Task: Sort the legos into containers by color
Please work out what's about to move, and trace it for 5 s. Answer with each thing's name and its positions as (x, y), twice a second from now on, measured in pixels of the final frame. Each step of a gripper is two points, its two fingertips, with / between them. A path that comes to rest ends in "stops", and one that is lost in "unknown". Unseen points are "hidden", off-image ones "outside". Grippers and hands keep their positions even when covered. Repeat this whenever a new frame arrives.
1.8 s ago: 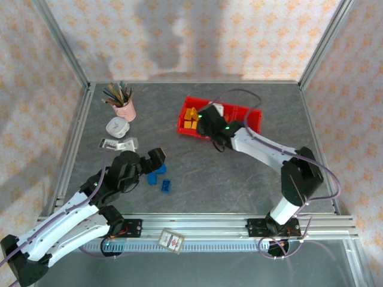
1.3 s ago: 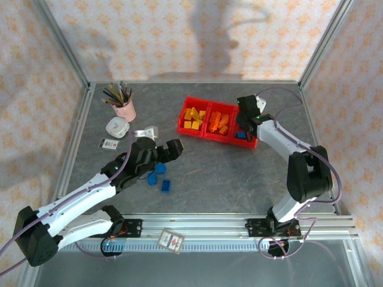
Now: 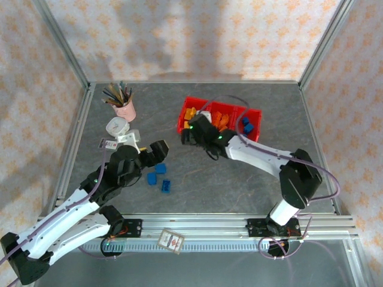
blue lego brick: (160, 169) (160, 169) (160, 169) hidden hidden hidden hidden hidden hidden (242, 126) (242, 126)
robot's left gripper: (146, 148)/(164, 142) (132, 156)/(150, 148) (126, 160)/(144, 150) (126, 160)/(143, 150) (127, 160)/(144, 150) (134, 158)/(152, 149) (156, 148)/(174, 142) (166, 141)/(184, 137) (165, 140)/(184, 136) (153, 142)/(171, 138) (139, 154)/(157, 147)
robot's right gripper: (186, 134)/(204, 134) (160, 160)/(178, 156) (151, 166)/(168, 162) (158, 166)/(170, 164) (162, 165)/(170, 163) (175, 151)/(183, 151) (222, 123)/(230, 126) (242, 118)/(249, 121) (234, 110)/(249, 115) (197, 129)/(215, 130) (172, 163)/(191, 160)

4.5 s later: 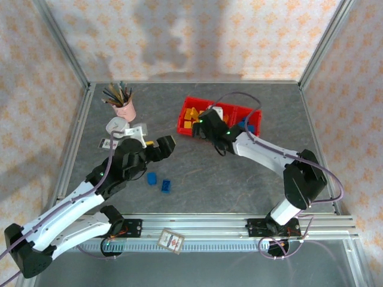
blue lego brick: (166, 186) (166, 186) (166, 186) hidden hidden hidden hidden hidden hidden hidden (239, 129)
robot's left gripper: (153, 142)/(171, 138) (139, 154)/(157, 147) (130, 158)/(147, 150) (128, 159)/(146, 150) (129, 159)/(146, 150) (129, 159)/(146, 150) (130, 159)/(148, 150) (150, 153)/(168, 147) (160, 148)/(178, 143) (151, 146)/(169, 141) (128, 157)/(145, 148)
robot's right gripper: (198, 129)/(216, 130) (173, 162)/(192, 160) (161, 185)/(180, 180) (165, 183)/(181, 180) (167, 183)/(182, 180) (171, 184)/(181, 182) (176, 181)/(183, 179) (221, 128)/(227, 130) (241, 119)/(252, 123) (203, 124)/(219, 125) (162, 170)/(179, 165)

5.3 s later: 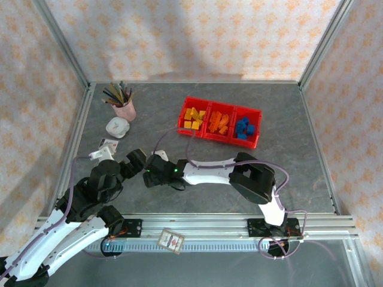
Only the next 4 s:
robot's left gripper: (123, 162)/(141, 152) (121, 163)/(138, 152) (121, 163)/(138, 152) (132, 157)/(150, 148) (159, 144)/(177, 139) (165, 142)/(183, 138) (115, 129)/(135, 119) (103, 144)/(124, 137) (105, 136)/(126, 130)
robot's right gripper: (149, 178)/(166, 172) (147, 178)/(159, 174) (154, 175)/(161, 173) (178, 151)/(185, 151) (236, 123)/(242, 126) (242, 111)/(255, 116) (259, 121)/(279, 132) (271, 130)/(289, 141) (263, 130)/(283, 137)

